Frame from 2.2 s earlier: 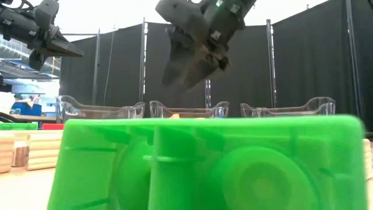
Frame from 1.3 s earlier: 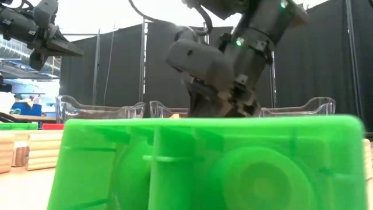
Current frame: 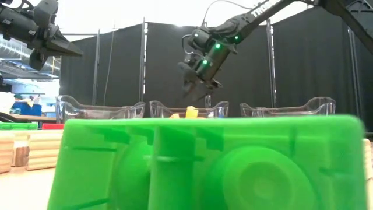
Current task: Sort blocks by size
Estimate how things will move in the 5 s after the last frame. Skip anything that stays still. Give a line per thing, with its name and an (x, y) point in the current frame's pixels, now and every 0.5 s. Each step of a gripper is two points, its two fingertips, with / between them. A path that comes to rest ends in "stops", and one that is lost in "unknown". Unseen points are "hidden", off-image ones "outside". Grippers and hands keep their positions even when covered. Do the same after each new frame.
red plastic block: hidden hidden hidden hidden hidden (183, 101) (155, 71) (138, 80) (125, 100) (112, 120) (112, 120)
robot's right gripper: (181, 96)/(192, 100) (147, 80)/(156, 87) (128, 81)/(145, 92) (105, 120)/(129, 128) (119, 149)/(135, 151) (157, 124)/(162, 124) (145, 61)/(149, 63) (119, 63)/(124, 67) (105, 47)/(112, 59) (63, 65)/(68, 69) (66, 113)/(75, 115)

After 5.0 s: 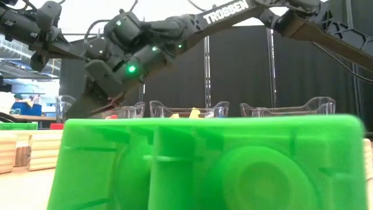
red plastic block: (63, 130) (59, 131) (72, 130) (72, 130) (69, 126) (84, 107) (116, 98) (119, 117) (116, 120) stops
robot's right gripper: (66, 113)/(75, 115) (66, 124)/(76, 124) (63, 91)/(76, 96) (68, 110)/(80, 113) (79, 136)/(88, 137) (76, 82)/(85, 86) (115, 82)/(123, 85) (109, 71)/(122, 82) (48, 53)/(54, 65) (14, 61)/(25, 70) (15, 91)/(26, 96)

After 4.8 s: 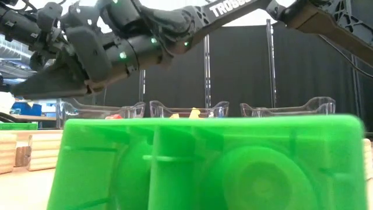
green plastic block: (18, 130) (18, 130) (14, 130) (26, 121) (62, 90) (81, 93) (95, 106) (106, 116) stops
wooden block with black print: (48, 152) (48, 152) (48, 152) (41, 157) (40, 160) stops
robot's left gripper: (83, 58)/(83, 58) (83, 58)/(83, 58) (83, 58)/(83, 58) (83, 58)/(83, 58) (83, 58)/(83, 58) (83, 58)/(83, 58) (83, 58)/(83, 58) (83, 56)/(83, 56) (62, 100)/(62, 100) (58, 107)/(58, 107) (59, 108)/(59, 108)
robot's right gripper: (10, 76)/(23, 84) (17, 99)/(28, 102) (3, 120)/(16, 117) (29, 140)/(33, 138) (62, 104)/(62, 104) (115, 82)/(116, 82) (119, 82)/(128, 84) (77, 71)/(87, 68) (60, 38)/(67, 42) (25, 19)/(25, 20) outside

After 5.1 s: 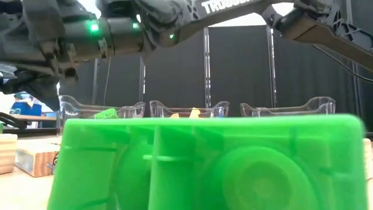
green plastic block: (1, 129) (1, 129) (1, 129) hidden hidden hidden hidden hidden hidden (17, 131) hidden
robot's left gripper: (58, 109)/(59, 108) (59, 108)/(59, 108) (62, 107)/(62, 107) (62, 107)/(62, 107) (59, 100)/(59, 100) (55, 44)/(55, 44) outside outside outside outside (113, 122)/(113, 122)
robot's right gripper: outside outside/(3, 72) outside outside (77, 24)/(83, 33) outside/(191, 7) (223, 6)/(223, 6) stops

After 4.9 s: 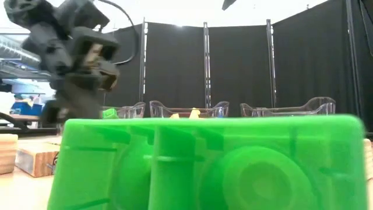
green plastic block: hidden hidden hidden hidden hidden hidden hidden (132, 72) (132, 94) (134, 113) (135, 117)
robot's left gripper: (95, 125)/(95, 125) (136, 109)/(136, 109) (112, 54)/(112, 54) (108, 42)/(108, 42) (97, 14)/(97, 14) (89, 16)/(89, 16) (89, 16)/(89, 16) (89, 17)/(89, 17) (89, 17)/(89, 17) (86, 26)/(86, 26) (20, 85)/(20, 85)
robot's right gripper: (224, 9)/(224, 9) (203, 14)/(201, 18) (171, 59)/(166, 62) (146, 85)/(138, 89) (153, 118)/(143, 120) (164, 140)/(155, 137) (145, 117)/(143, 114) (136, 58)/(141, 59) (127, 81)/(134, 82) (128, 59)/(140, 61) outside

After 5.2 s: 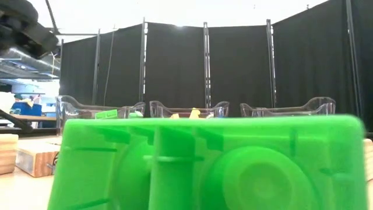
large green plastic block: (209, 167) (209, 167) (209, 167) (209, 167) (209, 167) (209, 167) (212, 167) (192, 166) stops
plain wooden block: (5, 153) (7, 154) (11, 156) (13, 157) (13, 157) (13, 157) (28, 175) hidden hidden hidden hidden
robot's left gripper: outside outside (64, 157)/(64, 157) (187, 142)/(187, 142) (80, 72)/(80, 72) outside (48, 144)/(48, 144) (192, 146)/(192, 146) (207, 79)/(207, 79) outside outside

